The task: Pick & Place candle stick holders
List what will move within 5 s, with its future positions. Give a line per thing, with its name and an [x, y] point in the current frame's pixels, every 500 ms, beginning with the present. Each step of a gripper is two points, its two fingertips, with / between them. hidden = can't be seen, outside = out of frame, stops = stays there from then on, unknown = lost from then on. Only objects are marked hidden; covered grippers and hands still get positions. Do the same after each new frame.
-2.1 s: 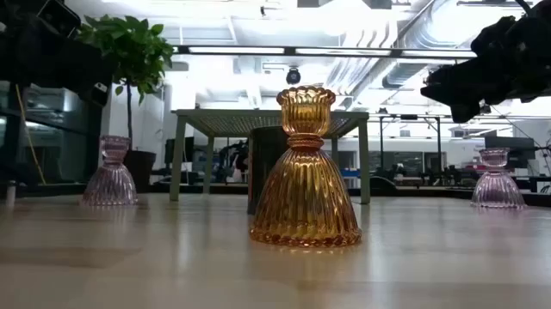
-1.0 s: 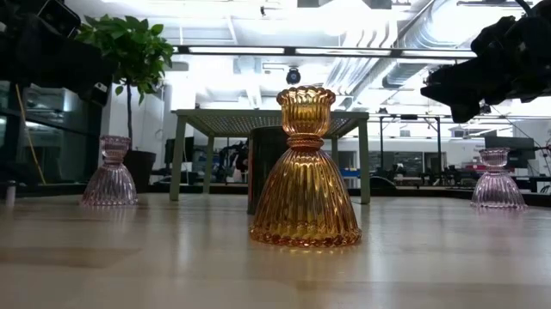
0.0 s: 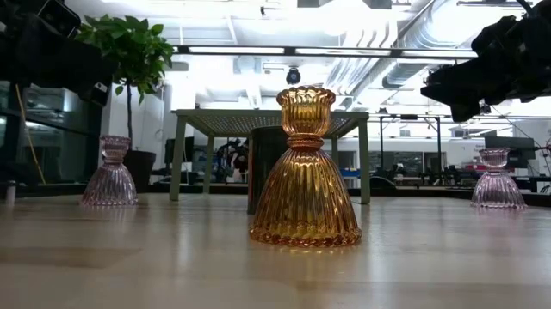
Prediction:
robot's right gripper: [431, 81]/[421, 92] [427, 81]/[419, 94] [429, 47]/[420, 66] [447, 55]/[443, 75] [528, 52]/[521, 71] outside outside outside outside outside outside

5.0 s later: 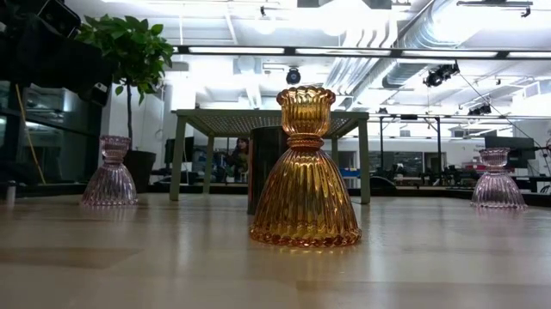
dark metallic cylindrical holder: hidden hidden hidden hidden [544, 12] [495, 26] [393, 28] [329, 53] [319, 71] [322, 93] [323, 103]
robot's right gripper: outside outside outside outside outside [480, 1]/[480, 1] [391, 17]/[391, 17] [332, 47]/[332, 47] [332, 67]/[332, 67] [336, 86]/[336, 86] [336, 98]/[336, 98]

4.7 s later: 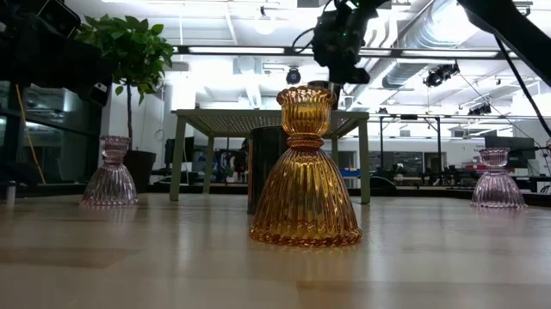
robot's right gripper: [332, 94]/[332, 94] [336, 98]/[336, 98] [334, 97]/[334, 97] [332, 96]/[332, 97] [330, 95]/[332, 97] [328, 88]/[332, 92] [345, 69]/[349, 73] [374, 74]/[378, 78] [374, 71]/[377, 78] [361, 80]/[357, 87] [366, 92]/[360, 97]

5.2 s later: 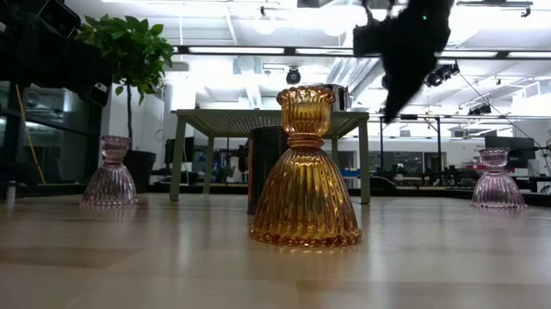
pink glass candlestick holder: [497, 179] [497, 179] [497, 179] [497, 179] [497, 179] [497, 179] [497, 179] [501, 179] [495, 179] [500, 176] [515, 174]
robot's right gripper: [388, 125]/[388, 128] [422, 172]/[428, 173] [449, 181]/[452, 181] [483, 122]/[484, 120] [501, 139]/[502, 135] [492, 143]/[495, 139] [495, 158]/[497, 155] [496, 158]/[496, 156] [495, 159]/[496, 158] [501, 152]/[500, 152] [518, 148]/[517, 147]

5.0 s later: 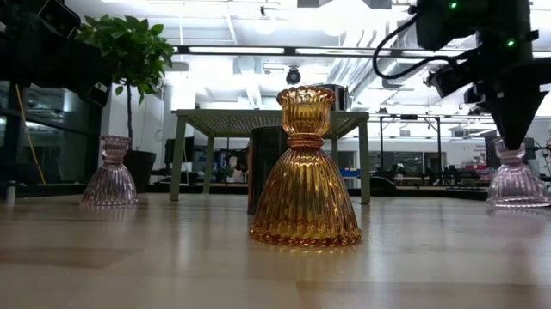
pink glass candlestick holder: [515, 174] [467, 107] [431, 81] [396, 55] [355, 62] [329, 64] [316, 52] [308, 49] [301, 47] stops
robot's left gripper: [115, 69]/[99, 58] [101, 62]/[80, 48] [114, 63]/[98, 50] [131, 70]/[120, 58] [148, 41]/[141, 29] [209, 18]/outside [285, 38]/[289, 18] [313, 38]/[316, 15] [318, 31]/[320, 6] [318, 31]/[319, 15] [318, 29]/[319, 17]
robot's right gripper: [518, 148]/[517, 147] [474, 77]/[473, 77] [452, 54]/[450, 55] [412, 25]/[410, 25] [367, 42]/[365, 42] [334, 31]/[333, 31] [330, 24]/[329, 24] [326, 21]/[325, 21] [320, 16]/[318, 17] stops

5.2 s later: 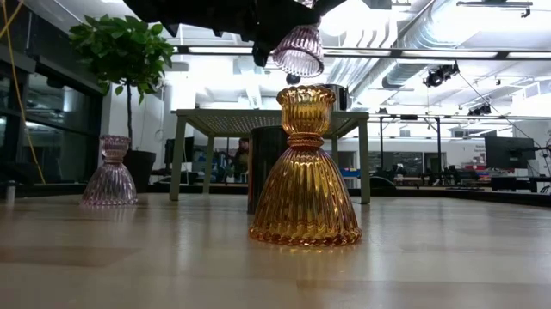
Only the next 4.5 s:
pink glass candlestick holder: [300, 42] [302, 52] [286, 70] [266, 87] [249, 97] [237, 100] [228, 110] [226, 114] hidden hidden
robot's left gripper: [318, 29]/[319, 17] [315, 38]/[318, 28] [292, 60]/[299, 56] [271, 78]/[279, 76] [253, 88]/[261, 87] [236, 90]/[244, 89] [229, 99]/[238, 97] [228, 104]/[236, 103] [228, 107]/[237, 107] [232, 108]/[240, 107]
robot's right gripper: [318, 14]/[313, 15] [324, 16]/[317, 16] [340, 0]/[337, 3] [344, 44]/[343, 45] [353, 53]/[353, 55] [360, 76]/[360, 78] [357, 73]/[357, 75] stops

